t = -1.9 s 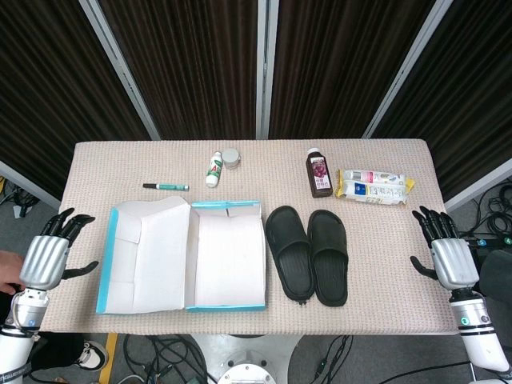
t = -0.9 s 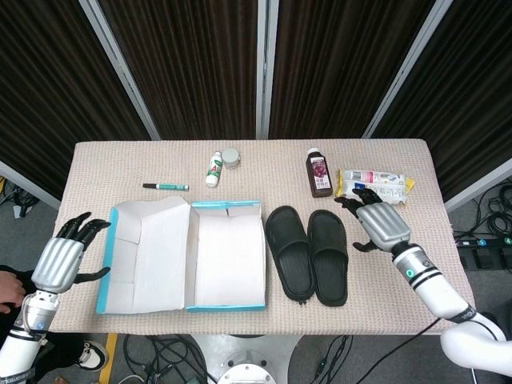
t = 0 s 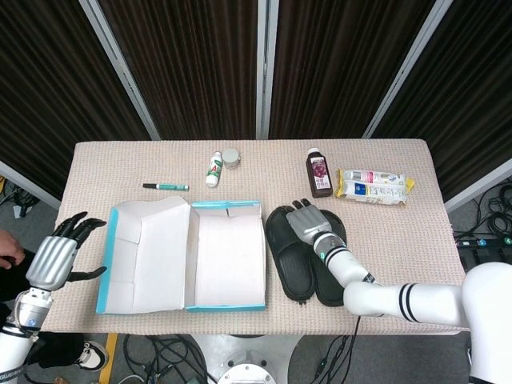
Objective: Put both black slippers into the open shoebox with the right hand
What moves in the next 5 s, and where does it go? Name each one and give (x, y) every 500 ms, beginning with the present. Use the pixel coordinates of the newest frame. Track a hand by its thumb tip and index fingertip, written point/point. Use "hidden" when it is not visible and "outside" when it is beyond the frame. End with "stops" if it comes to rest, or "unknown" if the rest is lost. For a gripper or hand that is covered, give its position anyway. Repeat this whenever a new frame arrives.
black slipper: (290, 253) (290, 253) (290, 254) (292, 257) (292, 250) (293, 242) (297, 223) (273, 232) (234, 249) (213, 248) (200, 250)
left robot hand: (106, 268)/(106, 223) (105, 270)/(105, 225) (103, 270)/(103, 226) (105, 274)/(106, 230) (107, 274)/(108, 230) (111, 275)/(114, 231) (114, 274)/(118, 230) (113, 274)/(115, 229) (106, 273)/(106, 228) (98, 271)/(97, 226) (94, 270)/(92, 225)
right robot hand: (291, 234)/(282, 210) (288, 234)/(274, 208) (288, 236)/(272, 210) (291, 239)/(279, 216) (295, 238)/(284, 210) (302, 233)/(289, 200) (314, 216)/(298, 179) (298, 224)/(280, 185) (258, 238)/(239, 202) (235, 238)/(219, 205) (221, 240)/(206, 208)

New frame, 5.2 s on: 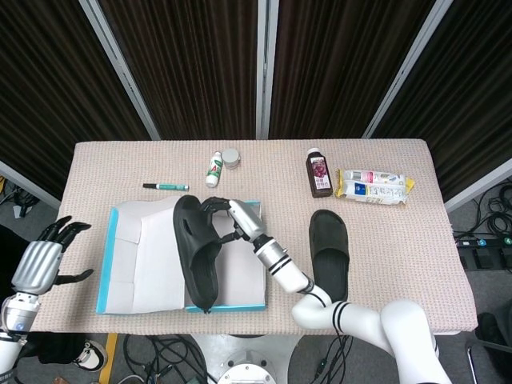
black slipper: (197, 251) (195, 254) (195, 254) (199, 253) (204, 253) (207, 255) stops
right robot hand: (218, 242)/(202, 209) (215, 244)/(199, 212) (215, 244)/(199, 213) (219, 244)/(203, 214) (223, 245)/(208, 216) (226, 247)/(210, 220) (226, 249)/(209, 218) (223, 252)/(205, 210) (226, 252)/(207, 205) (243, 243)/(225, 194) (306, 228)/(287, 176)

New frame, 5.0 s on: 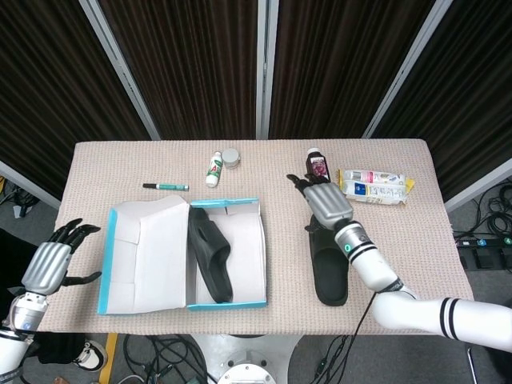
black slipper: (329, 257) (329, 257) (329, 257) (329, 257) (329, 257) (329, 257) (329, 257) (328, 258) (322, 251) (304, 241) (265, 247)
right robot hand: (306, 228)/(287, 176) (337, 235)/(326, 196) (330, 240)/(319, 206) (327, 241)/(314, 209) (327, 242)/(314, 212) (328, 243)/(316, 214) (329, 244)/(317, 217) (329, 244)/(317, 216) (327, 240)/(313, 210) (318, 235)/(301, 198) (285, 243)/(264, 201)

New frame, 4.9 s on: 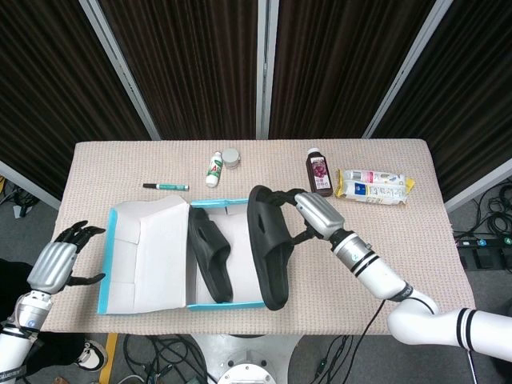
black slipper: (270, 246) (245, 248) (241, 245) (240, 249) (243, 250) (244, 250) (245, 253) stops
left robot hand: (105, 274)/(106, 230) (101, 274)/(100, 229) (98, 272)/(97, 228) stops
right robot hand: (290, 242)/(269, 200) (265, 244)/(244, 205) (261, 241)/(239, 203) (259, 244)/(238, 208) (261, 244)/(240, 209) (260, 245)/(240, 211) (259, 248)/(237, 212) (257, 251)/(231, 211) (254, 254)/(223, 208) (250, 259)/(216, 214) (248, 260)/(218, 217)

